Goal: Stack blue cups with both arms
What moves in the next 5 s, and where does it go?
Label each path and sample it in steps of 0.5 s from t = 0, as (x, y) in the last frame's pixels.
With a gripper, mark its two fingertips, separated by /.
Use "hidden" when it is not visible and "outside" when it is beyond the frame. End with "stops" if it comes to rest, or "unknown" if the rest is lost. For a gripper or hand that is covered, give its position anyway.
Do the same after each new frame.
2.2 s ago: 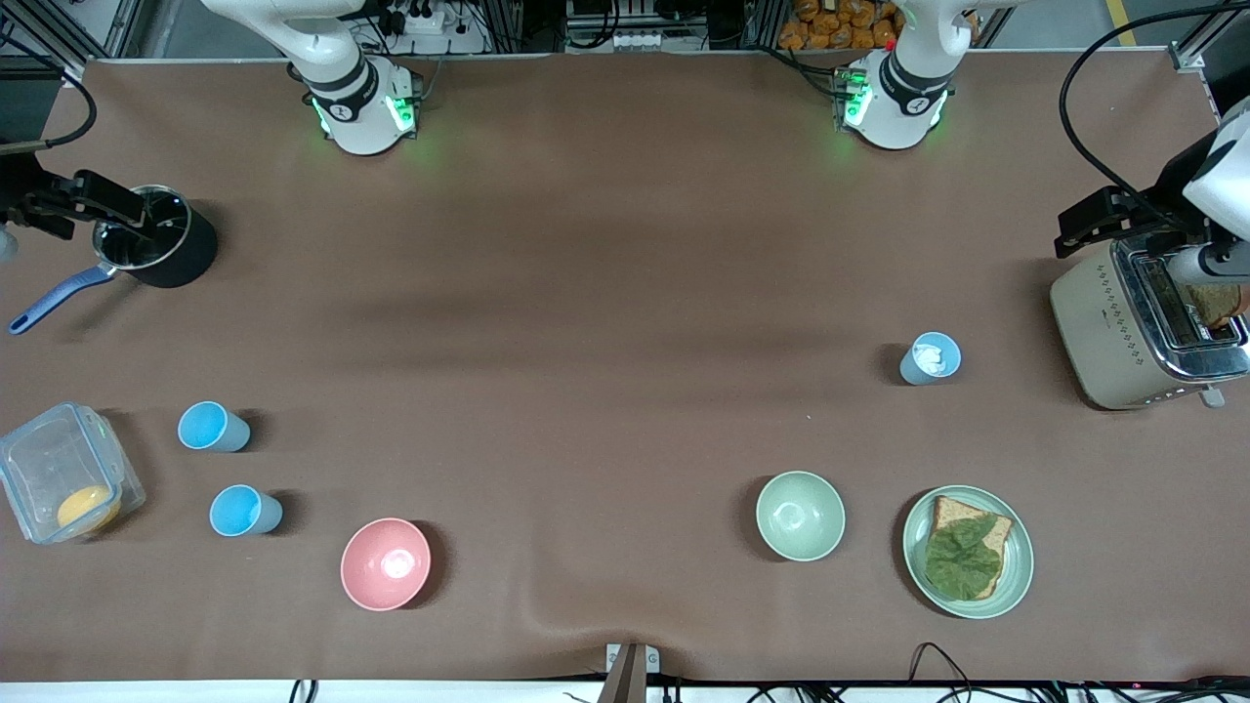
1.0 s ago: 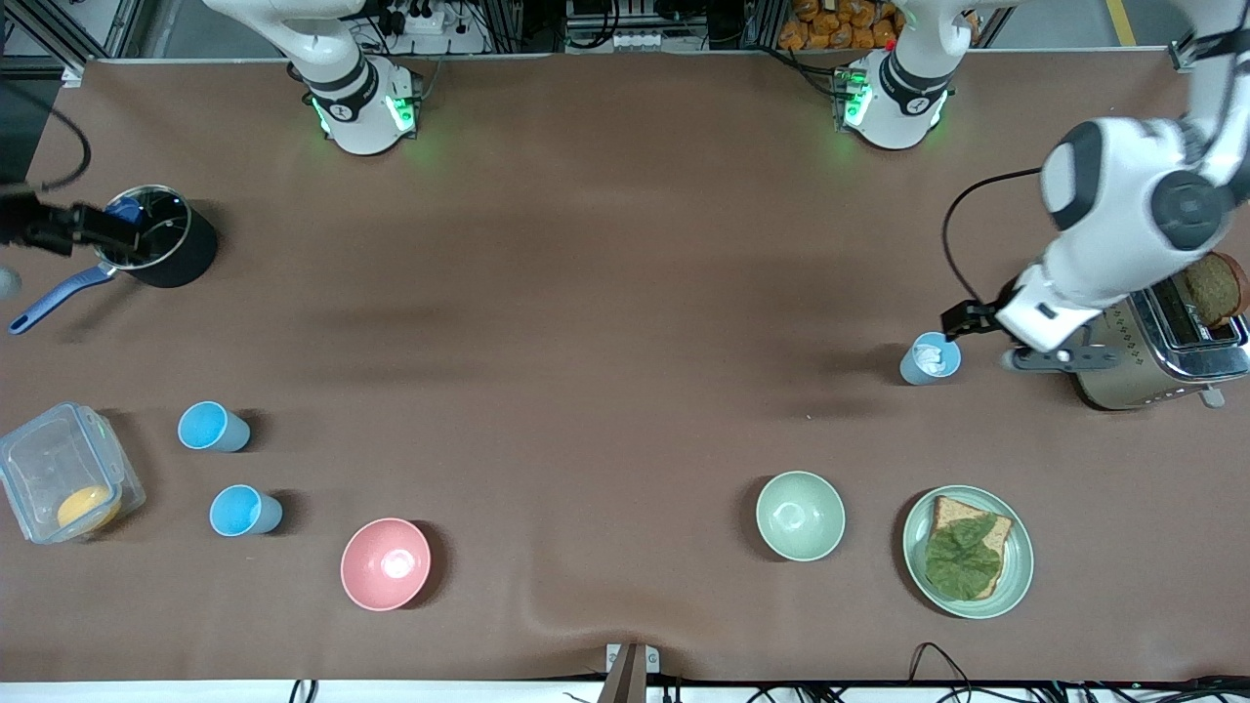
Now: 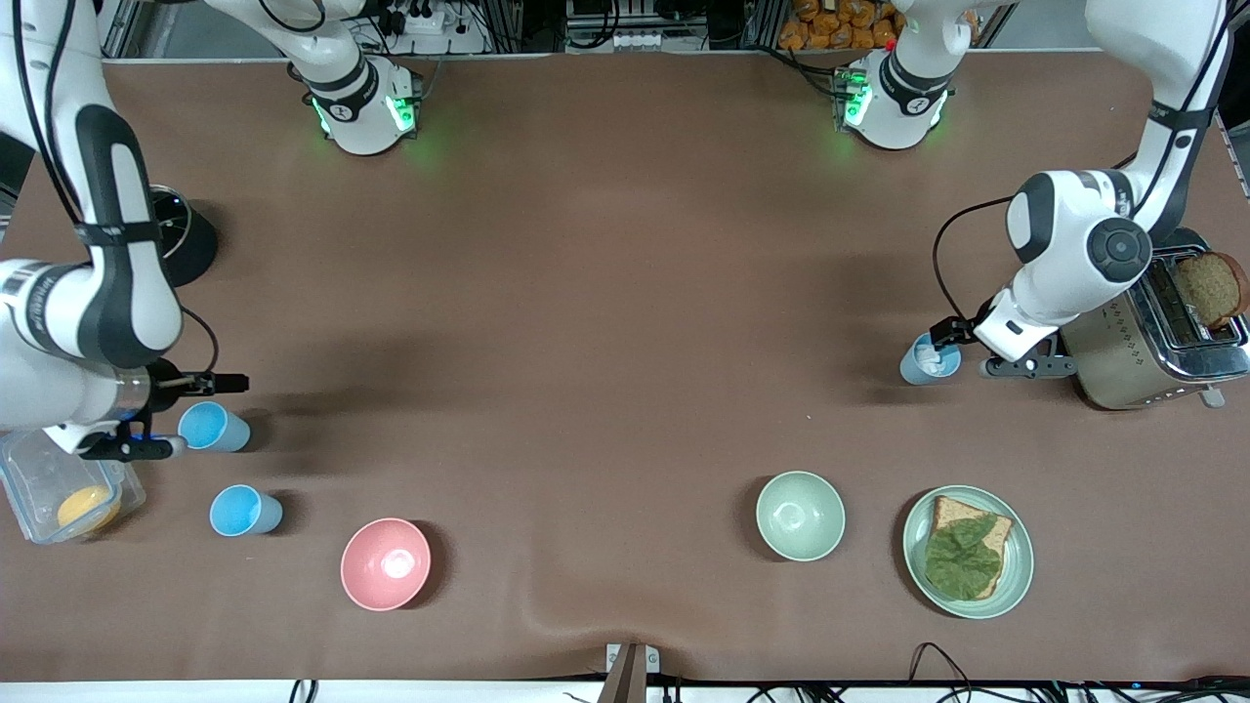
pale blue cup with white inside: (930, 359) (930, 359) (879, 360) (749, 331) (668, 294) (624, 262) (609, 272) (602, 297) (596, 322) (597, 336) (598, 338)
bright blue cup: (213, 428) (217, 428) (219, 430) (220, 430) (224, 420) (229, 407) (270, 389) (322, 369) (374, 350) (394, 349) (408, 355)
robot's left gripper: (938, 349)/(990, 348) (939, 354)/(965, 354) (909, 365)/(911, 365) (768, 337)/(770, 337) (658, 284)/(660, 283) (632, 251)/(634, 251) (620, 243)/(622, 242) (616, 262)/(618, 262) (612, 314)/(613, 314) (612, 336)/(621, 334) (630, 325)/(681, 311)
robot's right gripper: (189, 384)/(243, 384) (212, 410)/(265, 405) (210, 430)/(262, 421) (222, 429)/(256, 421) (231, 429)/(233, 428) (234, 401)/(236, 400) (311, 353)/(313, 352) (347, 338)/(350, 337) (392, 326)/(395, 325) (413, 326)/(416, 325) (426, 336)/(428, 335)

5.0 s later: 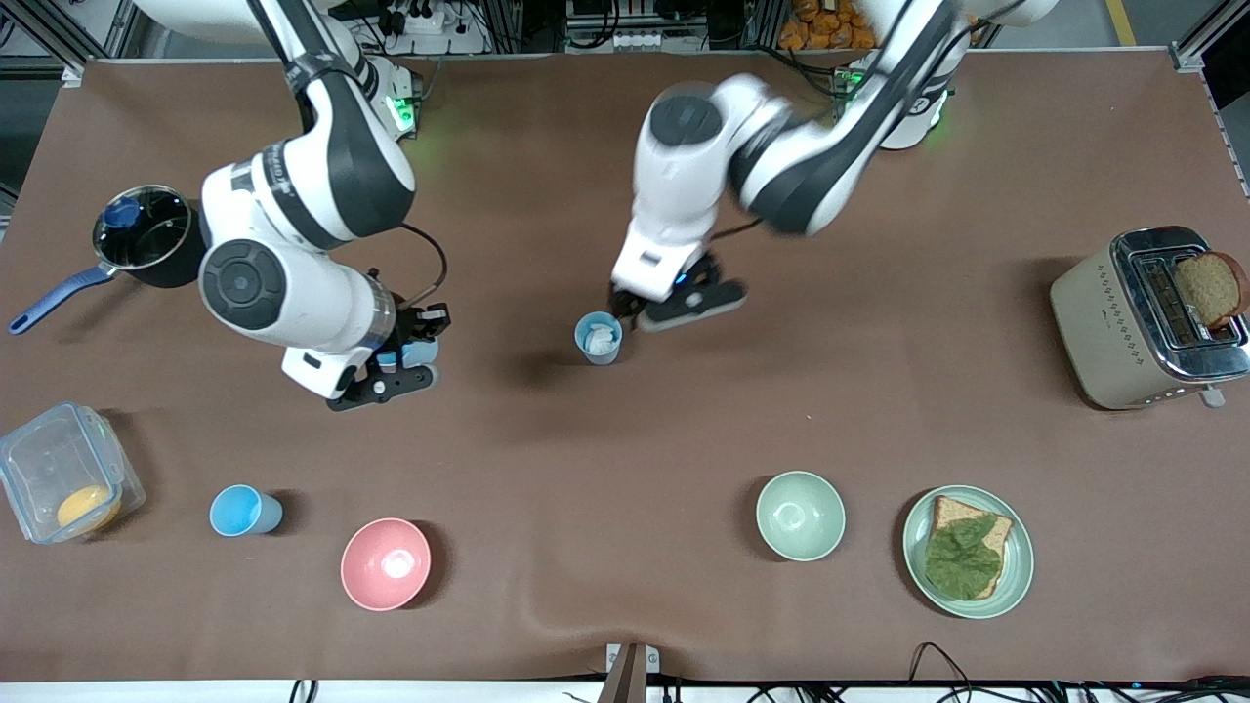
bright blue cup: (408, 355) (486, 349) (564, 344) (603, 328) hidden hidden hidden (596, 332) stops
robot's left gripper: (635, 322)/(690, 307) (851, 264)/(925, 243) (974, 276)/(1048, 251) (984, 305)/(1056, 281) (989, 305)/(1061, 282) (1006, 305)/(1081, 285) (1006, 303)/(1078, 284) (998, 302)/(1070, 283) (1021, 289)/(1096, 274) (1043, 266)/(1124, 262) (1040, 260)/(1121, 257)
robot's right gripper: (428, 335)/(430, 335) (504, 327)/(507, 327) (568, 334)/(570, 334) (604, 316)/(607, 316) (610, 323)/(612, 323) (612, 325)/(618, 325) (560, 340)/(606, 343) (387, 362)/(450, 360) (249, 353)/(310, 349) (190, 319)/(253, 316) (144, 293)/(213, 292)

